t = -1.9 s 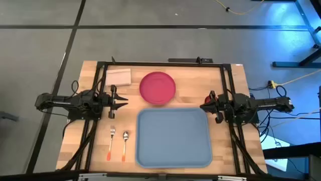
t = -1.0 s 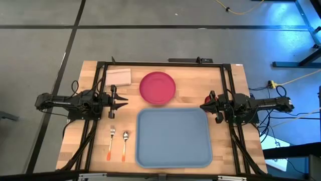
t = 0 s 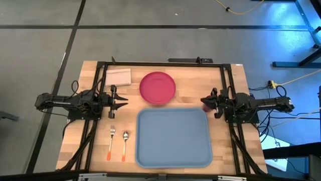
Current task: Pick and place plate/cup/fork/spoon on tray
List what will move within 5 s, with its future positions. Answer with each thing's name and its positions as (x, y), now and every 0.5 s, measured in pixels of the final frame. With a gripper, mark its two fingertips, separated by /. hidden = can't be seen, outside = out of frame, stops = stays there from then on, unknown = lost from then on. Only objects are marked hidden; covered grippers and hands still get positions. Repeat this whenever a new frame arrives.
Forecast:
translucent red cup: (211, 104) (211, 104) (211, 104) (211, 104) (211, 104) (211, 104) (211, 104) (210, 104) (205, 108) (200, 112) (201, 116)
robot's right gripper: (201, 100)/(201, 100) (234, 92)/(234, 91) (218, 82)/(218, 82) (218, 89)/(219, 89) (218, 100)/(218, 99) (211, 106)/(213, 102) (207, 110)/(210, 106) (207, 109)/(209, 106) (204, 102)/(204, 102) (200, 114)/(200, 114) (199, 119)/(199, 119)

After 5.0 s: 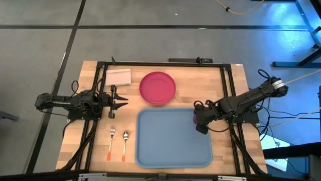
robot's right gripper: (199, 119)/(199, 119) (197, 121)/(198, 121) (197, 122)/(197, 121) (197, 124)/(198, 121) (196, 120)/(197, 117) (197, 110)/(198, 106) (209, 84)/(212, 81) (212, 85)/(214, 83) (206, 90)/(207, 87) (205, 95)/(206, 92) (202, 98)/(203, 94)

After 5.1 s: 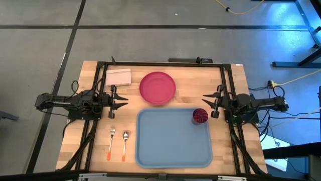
robot's left gripper: (128, 100)/(128, 103) (128, 100)/(128, 103) (128, 100)/(128, 103) (128, 99)/(128, 102) (104, 81)/(104, 85) (131, 68)/(133, 70) (144, 74)/(146, 76) (143, 78)/(144, 79) (142, 81)/(144, 82) stops

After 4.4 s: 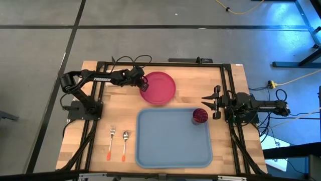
pink plate: (157, 88) (158, 88) (158, 88) (158, 89) (157, 91) (159, 91) (161, 90) (162, 88) (164, 101) (167, 118) (169, 127)
robot's left gripper: (142, 80)/(143, 82) (142, 82)/(143, 83) (138, 84)/(140, 85) (140, 85)/(142, 86) (141, 89)/(143, 90) (141, 86)/(142, 86) (147, 80)/(147, 81) (149, 74)/(149, 74) (155, 83)/(155, 83) (159, 103)/(159, 103) (163, 115)/(163, 115)

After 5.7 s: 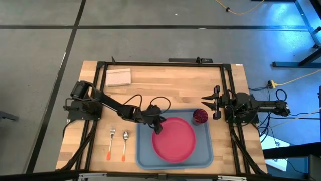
robot's left gripper: (166, 120)/(167, 120) (167, 120)/(167, 121) (167, 116)/(168, 117) (151, 123)/(151, 124) (134, 123)/(135, 123) (127, 135)/(128, 135) (118, 140)/(119, 140) (112, 138)/(113, 139) stops

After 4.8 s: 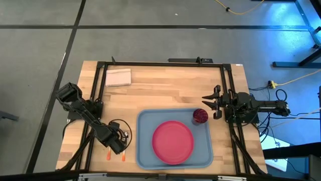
orange-handled fork: (111, 143) (111, 143) (110, 143) (110, 143) (112, 141) (120, 136) (136, 129) (142, 135) (142, 140) stops
robot's left gripper: (111, 139)/(112, 139) (111, 139)/(112, 139) (112, 138)/(113, 138) (112, 138)/(113, 138) (111, 135)/(111, 135) (122, 132)/(122, 132) (139, 123)/(139, 123) (145, 131)/(145, 131) (143, 135)/(143, 135) stops

